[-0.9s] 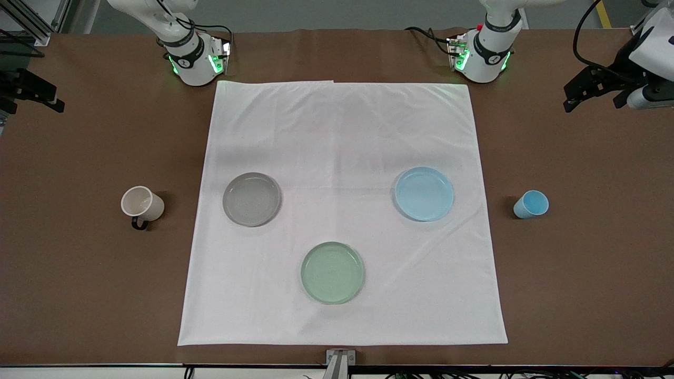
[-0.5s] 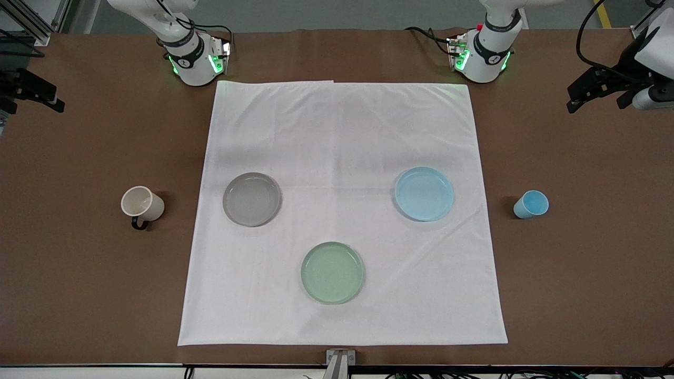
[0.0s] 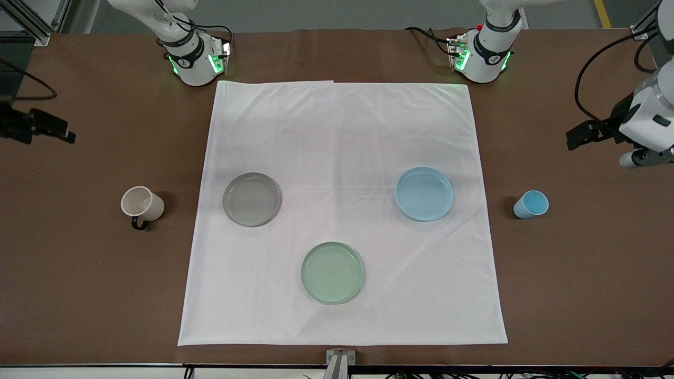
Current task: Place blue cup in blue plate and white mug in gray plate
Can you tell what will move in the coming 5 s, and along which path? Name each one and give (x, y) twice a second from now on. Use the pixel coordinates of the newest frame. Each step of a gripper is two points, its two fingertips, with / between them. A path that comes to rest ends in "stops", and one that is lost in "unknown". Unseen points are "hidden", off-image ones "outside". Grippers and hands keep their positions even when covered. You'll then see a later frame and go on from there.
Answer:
white mug: (142, 205) (142, 205) (142, 205) (142, 205) (150, 205) (190, 204) (231, 198) (246, 193) stops
blue cup: (531, 204) (531, 204) (531, 204) (531, 204) (529, 205) (519, 208) (477, 204) (443, 199) (437, 198) stops
robot's left gripper: (570, 147)/(612, 140) (568, 183)/(602, 175) (550, 196)/(578, 189) (536, 205)/(557, 200) (536, 204)/(550, 200) (535, 206)/(536, 206) (483, 201)/(483, 201) (447, 193)/(448, 193) (439, 196)/(449, 191) (452, 211)/(481, 200) (536, 210)/(577, 200)
robot's right gripper: (33, 140)/(73, 139) (71, 214)/(104, 216) (111, 221)/(139, 224) (124, 219)/(146, 222) (136, 220)/(142, 221) (169, 221)/(175, 223) (223, 213)/(228, 214) (239, 206)/(244, 208) (229, 209)/(246, 215) (167, 217)/(197, 225) (69, 207)/(107, 210)

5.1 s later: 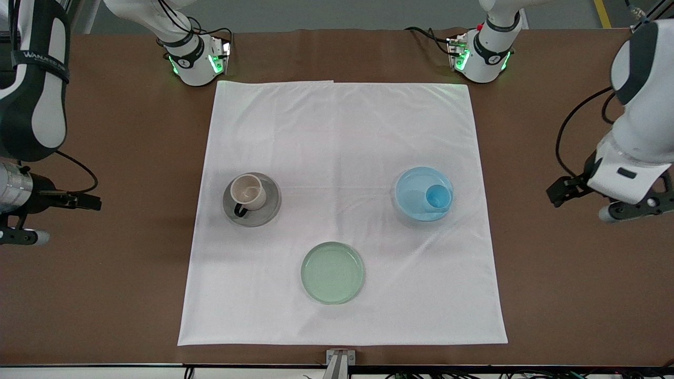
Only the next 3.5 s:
robot's left gripper: (556, 203)/(600, 193) (593, 146)/(640, 140) (587, 127)/(633, 122) (571, 121)/(616, 117) (572, 121)/(617, 117) (573, 124)/(618, 120) (562, 121)/(605, 117) (564, 121)/(609, 117)
robot's right gripper: (60, 203)/(99, 206) (64, 201)/(102, 204) (66, 196)/(104, 198) (61, 172)/(99, 172) (62, 156)/(102, 155) (43, 128)/(85, 127) (35, 109)/(78, 108) (33, 109)/(76, 109)

